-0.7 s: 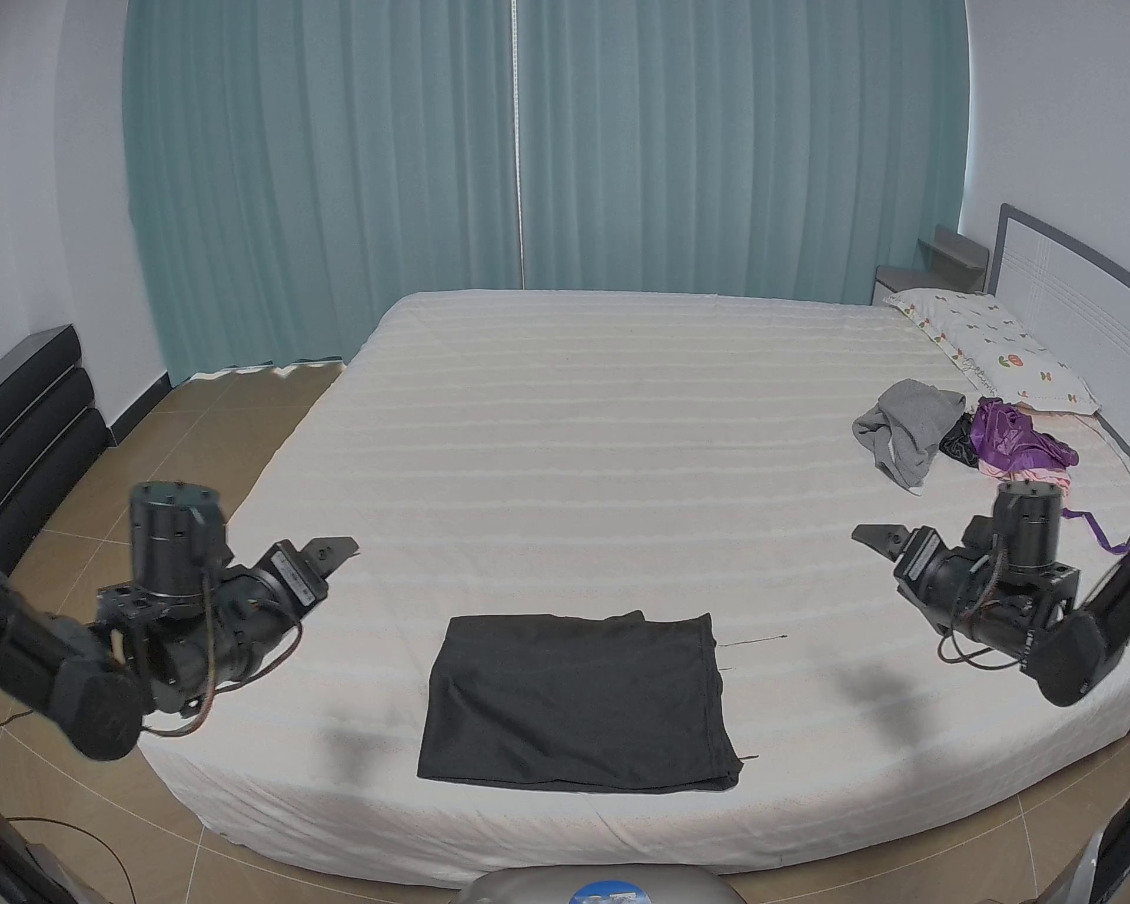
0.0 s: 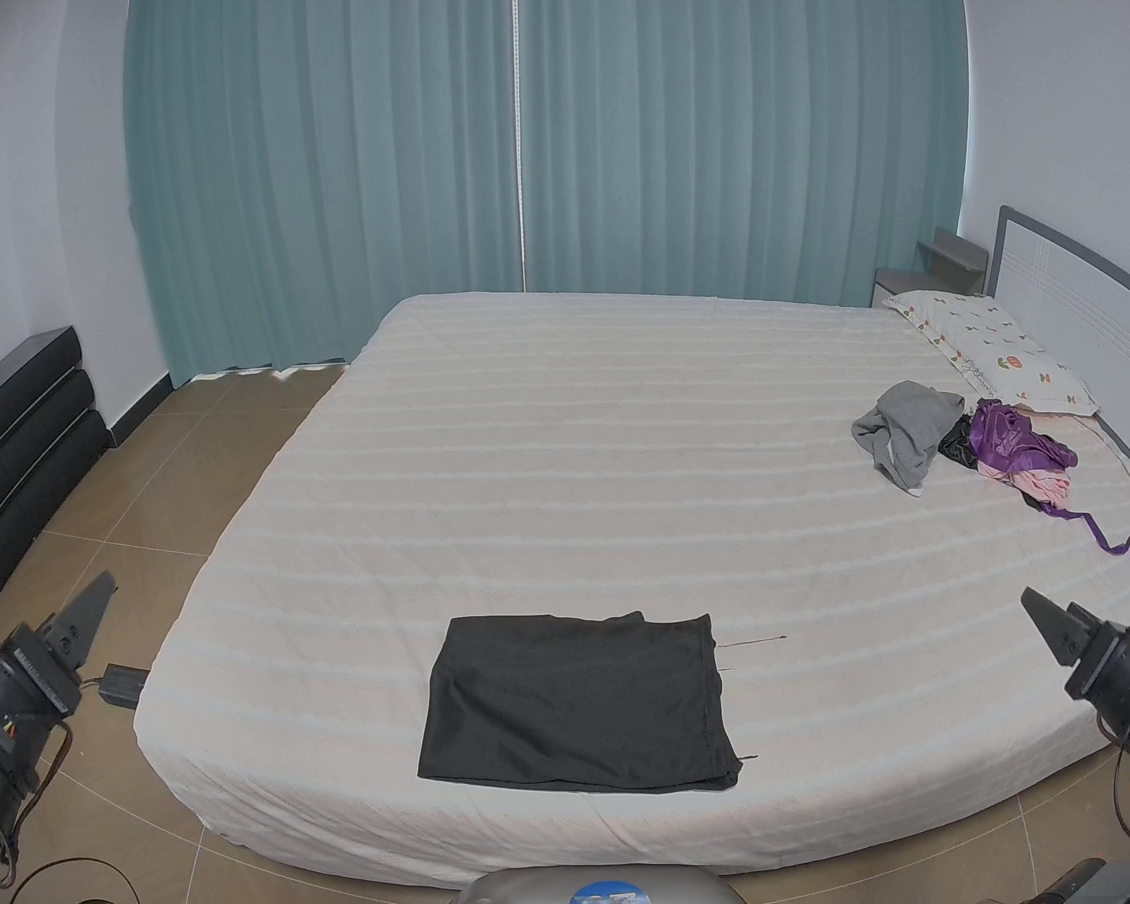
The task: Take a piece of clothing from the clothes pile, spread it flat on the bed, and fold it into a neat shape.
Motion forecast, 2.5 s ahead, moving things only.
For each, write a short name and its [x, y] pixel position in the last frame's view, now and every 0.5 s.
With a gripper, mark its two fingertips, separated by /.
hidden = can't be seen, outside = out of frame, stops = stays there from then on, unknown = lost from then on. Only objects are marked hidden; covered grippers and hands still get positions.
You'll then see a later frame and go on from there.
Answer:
robot's left gripper: [57, 621]/[109, 581] outside outside [23, 729]/[98, 766] [45, 749]/[121, 786] [51, 752]/[129, 793]
robot's right gripper: [1027, 593]/[1070, 609] [1049, 758]/[1104, 716] outside [1089, 732]/outside [1072, 749]/outside [1062, 758]/[1123, 718]

